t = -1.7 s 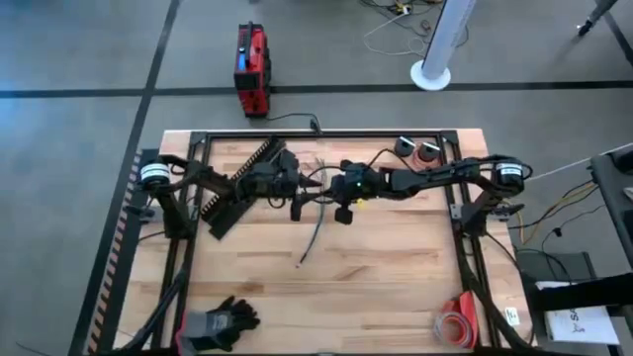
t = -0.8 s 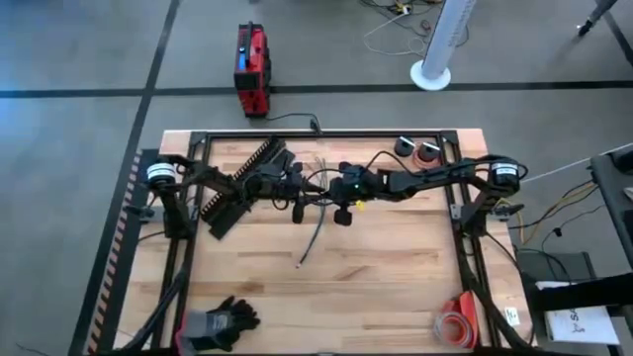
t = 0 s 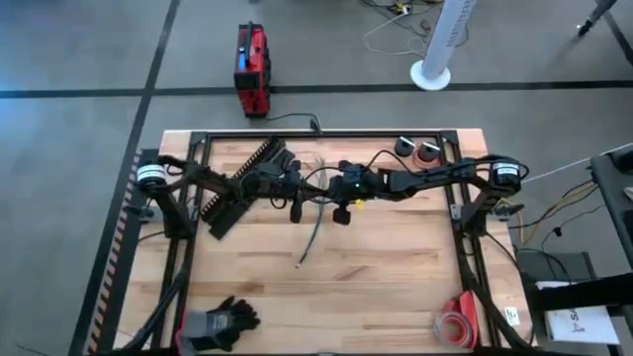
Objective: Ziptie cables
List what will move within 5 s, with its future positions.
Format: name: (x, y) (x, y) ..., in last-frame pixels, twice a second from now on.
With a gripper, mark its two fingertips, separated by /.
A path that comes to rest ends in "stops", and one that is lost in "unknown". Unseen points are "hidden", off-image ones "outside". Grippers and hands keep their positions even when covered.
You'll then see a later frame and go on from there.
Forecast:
black zip tie: (315, 198) (319, 198) (319, 199) (319, 199) (319, 199) (319, 198) (318, 198) (318, 198) (320, 197) (313, 194) (305, 191)
left gripper: (324, 192)/(324, 194) (316, 188)/(316, 190) (316, 189)/(316, 196) (325, 193)/(322, 201) (328, 195)/(326, 200) (329, 195)/(328, 198) (329, 195)/(329, 197) (329, 194)/(329, 196) (321, 189)/(321, 191) (303, 187)/(303, 189) (284, 185)/(284, 187)

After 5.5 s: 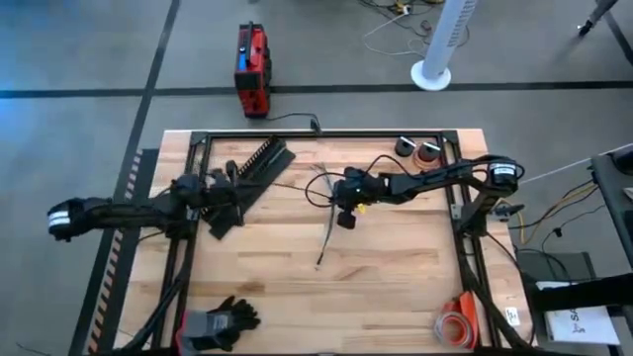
black zip tie: (297, 188) (298, 188) (303, 186) (309, 183) (315, 184) (318, 185) (315, 185) (310, 186) (307, 187) (309, 189) (309, 196)
left gripper: (265, 183)/(265, 185) (281, 194)/(280, 198) (303, 199)/(302, 205) (323, 197)/(323, 205) (332, 196)/(331, 205) (333, 198)/(332, 203) (329, 197)/(329, 199) (322, 193)/(322, 195) (318, 193)/(318, 195) (318, 197)/(317, 200) (321, 203)/(321, 209)

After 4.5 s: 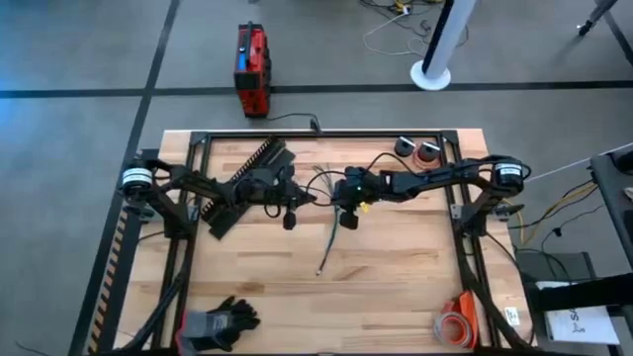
bundle of thin coloured cables: (336, 218) (336, 218) (336, 219) (335, 220) (335, 220) (335, 220) (332, 217) (327, 215) stops
left gripper: (318, 197)/(316, 200) (321, 203)/(321, 208) (322, 206)/(323, 214) (320, 206)/(322, 215) (320, 206)/(322, 215) (321, 206)/(322, 215) (324, 206)/(326, 213) (328, 206)/(329, 213) stops

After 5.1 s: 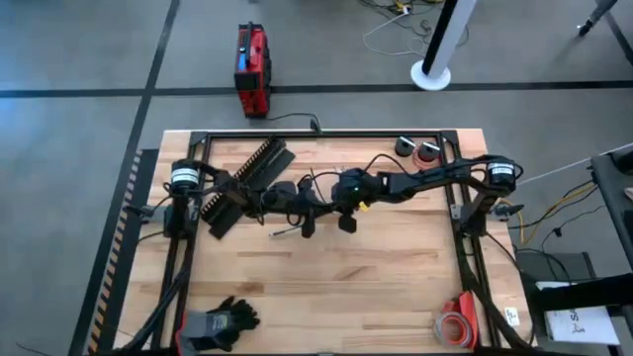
black zip tie: (318, 191) (327, 190) (329, 187) (328, 185) (328, 185) (330, 187) (330, 189) (329, 188) (332, 190) (332, 192) (330, 195)
left gripper: (331, 210)/(331, 212) (331, 212)/(331, 214) (329, 213)/(329, 215) (328, 213)/(328, 215) (328, 213)/(328, 215) (328, 213)/(328, 215) (328, 212)/(328, 215) (322, 205)/(323, 209) (310, 189)/(311, 196) (295, 171)/(299, 180) (277, 159)/(286, 169)

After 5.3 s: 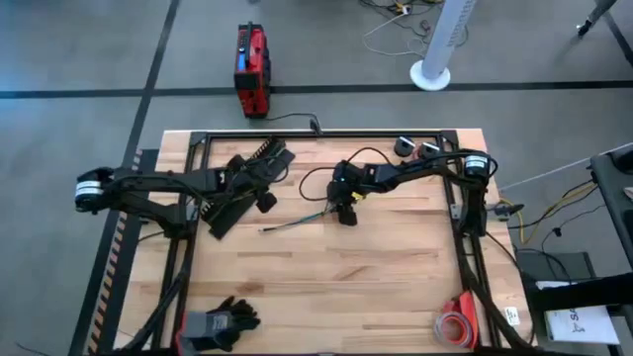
bundle of thin coloured cables: (318, 215) (318, 208) (318, 208) (330, 210) (355, 213) (361, 214) (361, 219) (351, 216) (337, 207) stops
black zip tie: (329, 195) (318, 174) (318, 174) (325, 183) (342, 193) (356, 193) (358, 198) (352, 197) (335, 194) (332, 187) (328, 181)
black slotted cable duct: (243, 180) (243, 180) (243, 180) (258, 184) (291, 191) (318, 202) (324, 206) stops
flat black duct cover: (252, 194) (252, 194) (252, 194) (263, 196) (277, 205) (291, 214) (297, 215) stops
left gripper: (267, 161)/(278, 170) (251, 166)/(262, 176) (252, 171)/(258, 177) (263, 177)/(267, 181) (285, 187)/(288, 191) (314, 198)/(315, 202) (320, 200)/(322, 205) (302, 189)/(307, 198) (262, 182)/(267, 191) stops
right gripper: (330, 210)/(331, 212) (328, 204)/(329, 207) (328, 204)/(329, 207) (335, 209)/(336, 212) (351, 215)/(352, 217) (356, 214)/(357, 216) (357, 220)/(358, 222) (347, 217)/(348, 219) (328, 206)/(329, 208) (331, 205)/(332, 207) (333, 203)/(334, 206)

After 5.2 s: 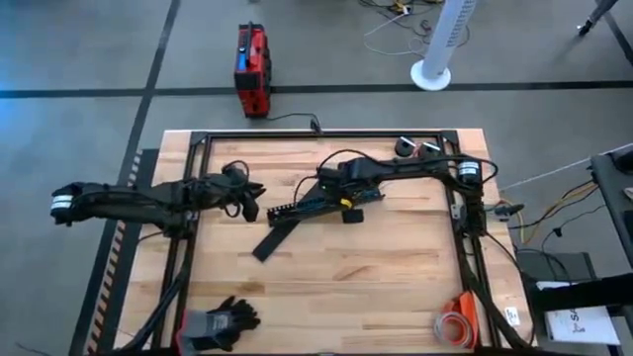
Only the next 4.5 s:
black zip tie: (326, 178) (328, 180) (330, 178) (332, 176) (335, 174) (338, 173) (334, 177) (334, 173) stops
left gripper: (263, 184)/(266, 190) (264, 183)/(267, 189) (264, 184)/(267, 189) (265, 184)/(268, 190) (265, 185)/(268, 191) (265, 185)/(268, 191) (267, 185)/(269, 192) (278, 190)/(277, 202) (289, 192)/(286, 208) (299, 196)/(294, 214)
right gripper: (334, 203)/(335, 206) (335, 204)/(336, 207) (340, 194)/(341, 199) (346, 182)/(348, 187) (353, 175)/(355, 181) (356, 186)/(359, 191) (347, 189)/(350, 195) (344, 215)/(345, 219) (340, 227)/(341, 230) (339, 230)/(340, 233)

